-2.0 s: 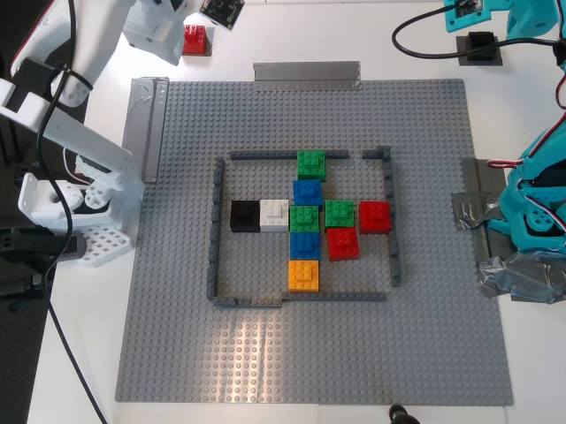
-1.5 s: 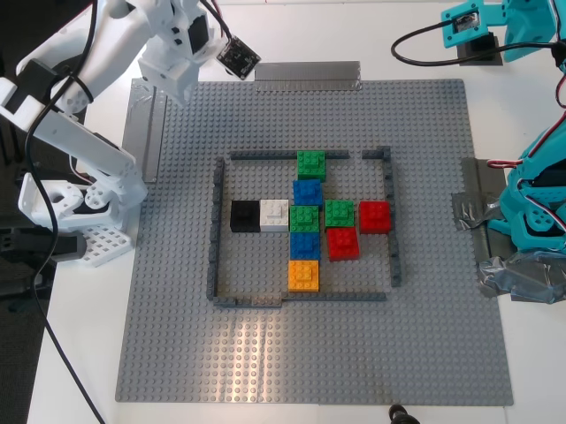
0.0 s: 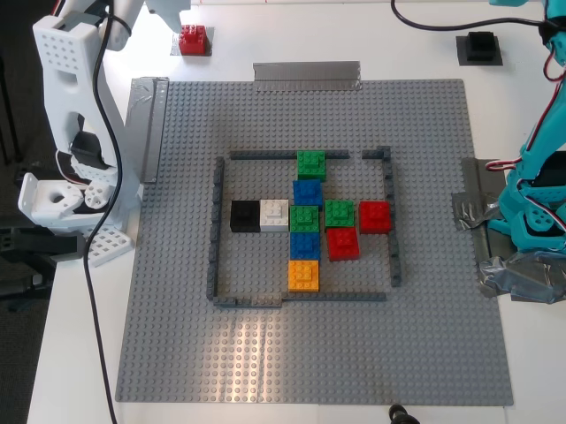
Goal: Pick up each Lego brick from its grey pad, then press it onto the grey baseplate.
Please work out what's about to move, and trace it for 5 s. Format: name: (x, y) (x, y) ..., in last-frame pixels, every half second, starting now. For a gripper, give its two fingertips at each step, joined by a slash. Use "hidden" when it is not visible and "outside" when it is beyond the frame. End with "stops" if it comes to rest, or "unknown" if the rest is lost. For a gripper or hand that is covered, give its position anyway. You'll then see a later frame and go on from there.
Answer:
red Lego brick: (193, 41) (193, 41) (193, 41) (193, 41) (193, 41) (194, 36) (198, 24) (204, 23) (224, 75) (247, 141) (260, 161)
robot's left gripper: outside (482, 0)/outside (477, 20)/(479, 1) (473, 31)/(475, 13) (477, 44)/(477, 28) (481, 45)/(481, 29) (478, 48)/(478, 32) (478, 49)/(478, 34) (482, 41)/(482, 35) (489, 17)/(489, 11) (435, 49)/(430, 42)
robot's right gripper: (179, 33)/(181, 18) (182, 39)/(183, 23) (188, 37)/(190, 22) (192, 40)/(195, 25) (192, 43)/(194, 29) (189, 42)/(190, 34) (188, 42)/(189, 35) (198, 19)/(200, 11) (219, 84)/(227, 79) (238, 143)/(247, 142) (262, 164)/(271, 164)

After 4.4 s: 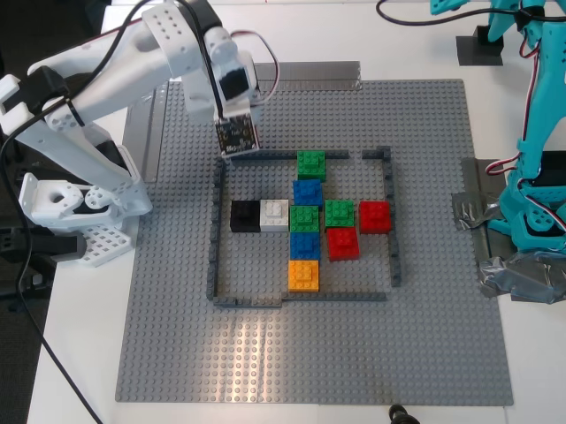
red Lego brick: (244, 137) (258, 157) (271, 177) (277, 186) stops
black Lego brick: (488, 41) hidden hidden hidden (396, 261) (372, 266) (369, 263) (355, 254) (367, 245) (378, 236) (384, 245)
robot's left gripper: (489, 32)/(488, 26) (446, 26)/(443, 19) (415, 102)/(408, 98) (406, 179)/(397, 179) (414, 247)/(405, 248) (371, 263)/(362, 263) (377, 257)/(368, 257) (367, 252)/(357, 250) (370, 243)/(361, 241) (390, 232)/(381, 230) (394, 241)/(385, 240)
robot's right gripper: (235, 133)/(244, 131) (257, 160)/(266, 160) (263, 180)/(271, 180) (264, 183)/(273, 183) (264, 188)/(272, 188) (265, 188)/(281, 188) (268, 185)/(284, 184) (262, 157)/(279, 154) (226, 129)/(227, 128) (211, 108)/(212, 107) (205, 103)/(206, 103)

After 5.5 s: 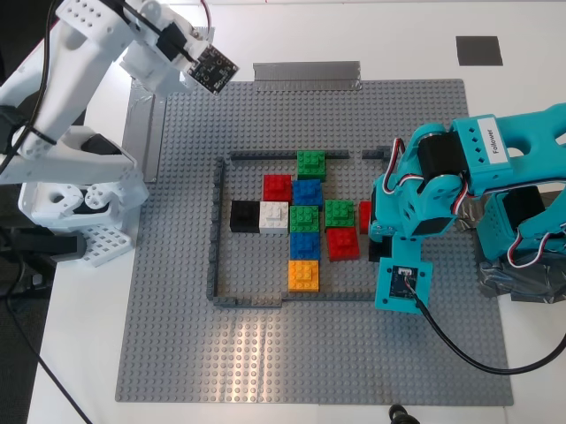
black Lego brick: (384, 247) (383, 248) (383, 249) (379, 248) (377, 247) (377, 247) (375, 250) (373, 247) stops
robot's left gripper: (393, 245)/(384, 244) (393, 245)/(384, 244) (391, 248)/(383, 247) (388, 247)/(379, 246) (385, 246)/(377, 245) (385, 246)/(377, 245) (383, 249)/(375, 248) (380, 246)/(372, 246) (378, 245)/(370, 244) (378, 245)/(355, 243) (375, 239)/(351, 237)
robot's right gripper: (190, 89)/(191, 88) (190, 72)/(190, 72) (188, 63)/(189, 63) (189, 66)/(189, 66) (190, 68)/(190, 68) (187, 72)/(188, 72) (185, 74)/(185, 74) (184, 75)/(184, 75) (186, 76)/(187, 76) stops

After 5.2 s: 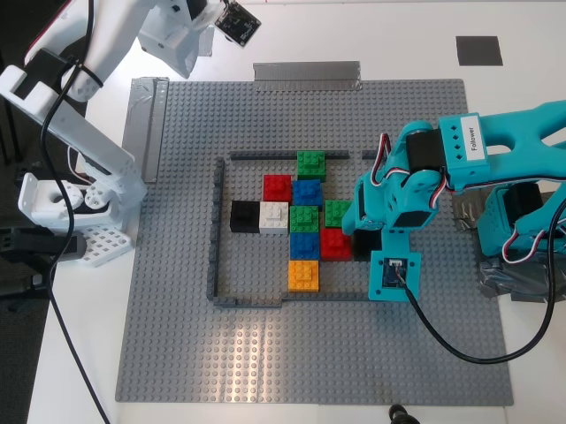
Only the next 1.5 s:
robot's left gripper: (379, 238)/(354, 236) (362, 141)/(339, 128) outside (520, 15)/(520, 15)

